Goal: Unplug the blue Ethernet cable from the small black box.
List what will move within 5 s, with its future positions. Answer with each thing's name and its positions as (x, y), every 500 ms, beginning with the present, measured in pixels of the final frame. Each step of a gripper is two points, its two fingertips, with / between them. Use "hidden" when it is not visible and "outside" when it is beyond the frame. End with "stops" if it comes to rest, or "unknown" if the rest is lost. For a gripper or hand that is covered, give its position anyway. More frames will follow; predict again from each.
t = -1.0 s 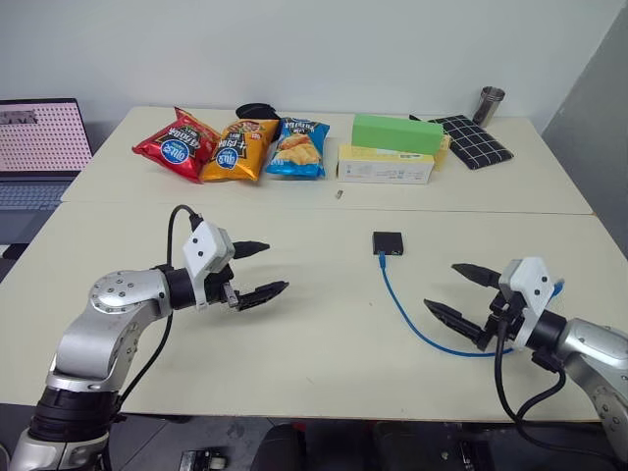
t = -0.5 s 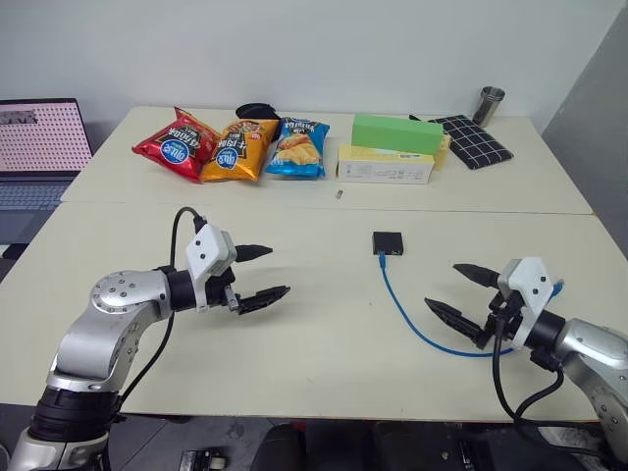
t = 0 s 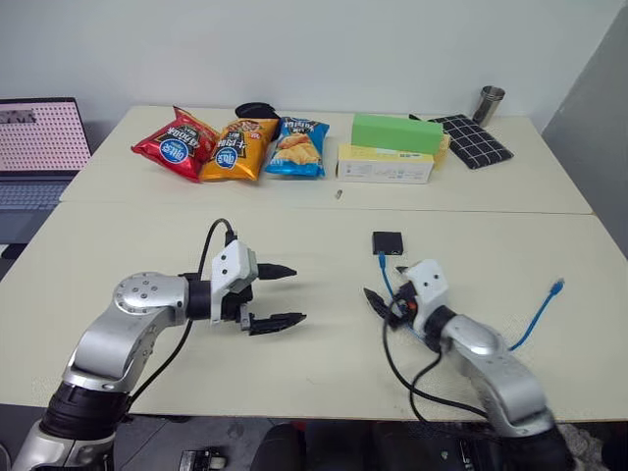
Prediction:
small black box: (388, 243) (388, 243) (370, 242) (332, 274) (316, 279) (315, 281) (313, 285) (317, 285) (318, 284) (319, 287) (321, 295)
blue Ethernet cable: (459, 352) (459, 352) (463, 350) (475, 320) (465, 310) (463, 311) (461, 312) (463, 311) (464, 311) (465, 316) (467, 323)
left gripper: (297, 273)/(306, 316) (302, 267)/(311, 311) (297, 268)/(309, 305) (304, 263)/(313, 292) (318, 266)/(323, 293) (320, 276)/(322, 293) (322, 283)/(322, 294) (326, 283)/(325, 295) (327, 283)/(326, 295) (328, 286)/(327, 298) (329, 294)/(327, 307)
right gripper: (395, 267)/(364, 288) (387, 264)/(374, 265) (385, 262)/(379, 265) (364, 278)/(363, 284) (351, 279)/(351, 286) (354, 281)/(356, 299) (359, 284)/(362, 317) (341, 276)/(334, 302) (339, 282)/(333, 307) (339, 292)/(337, 302) (340, 299)/(337, 317)

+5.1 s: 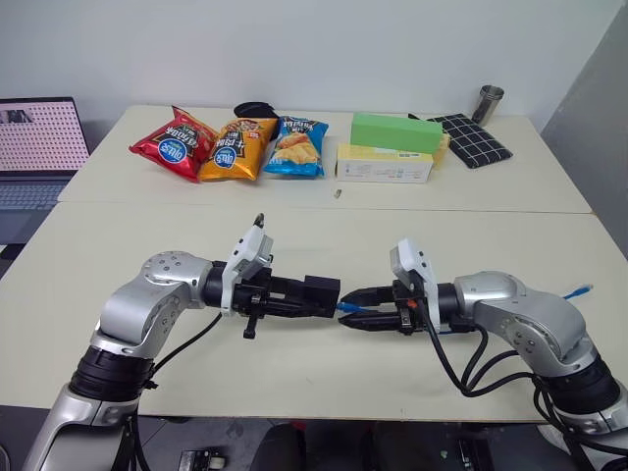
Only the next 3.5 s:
small black box: (321, 296) (321, 296) (317, 291) (311, 283) (302, 267) (276, 224) (262, 231) (262, 231)
blue Ethernet cable: (467, 324) (466, 325) (478, 323) (494, 321) (506, 319) stops
left gripper: (330, 295)/(327, 309) (330, 295)/(327, 309) (325, 289)/(323, 302) (320, 281)/(319, 294) (309, 263)/(310, 276) (278, 219)/(285, 230) (258, 229)/(272, 241) (237, 252)/(263, 271)
right gripper: (341, 300)/(338, 320) (339, 299)/(333, 321) (363, 278)/(358, 293) (394, 249)/(389, 259) (414, 225)/(407, 235) (392, 222)/(375, 253) (371, 233)/(354, 264) (385, 240)/(366, 270)

